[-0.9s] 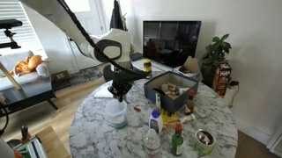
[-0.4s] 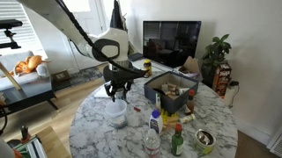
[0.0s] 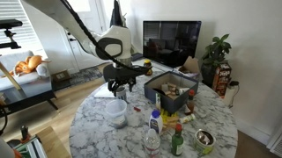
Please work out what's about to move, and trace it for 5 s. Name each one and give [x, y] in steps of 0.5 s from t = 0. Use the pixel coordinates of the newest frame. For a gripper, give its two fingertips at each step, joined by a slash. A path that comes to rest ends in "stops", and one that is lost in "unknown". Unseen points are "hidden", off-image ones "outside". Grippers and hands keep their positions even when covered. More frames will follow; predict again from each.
gripper: [130, 92]/[116, 97] [135, 90]/[123, 94] [141, 99]/[130, 101] [144, 105]/[134, 107] [145, 107]/[136, 108] [144, 107]/[140, 108] [145, 107]/[140, 108] [150, 108]/[138, 107] [148, 112]/[136, 110] [147, 115]/[138, 113] [141, 114]/[140, 114]

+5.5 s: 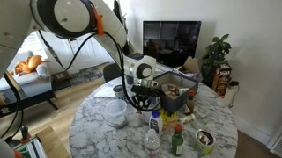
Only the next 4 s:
small red wrapped candy: [139, 111] [138, 104] [134, 97] [128, 103] [123, 114] [119, 124] stops
gripper: [140, 112]/[139, 112] [139, 105]/[138, 105] [135, 96]/[134, 96] [125, 99]/[124, 99] [122, 101]/[115, 101] [123, 89]/[107, 89] [114, 70]/[95, 68] [110, 63]/[89, 60] unknown

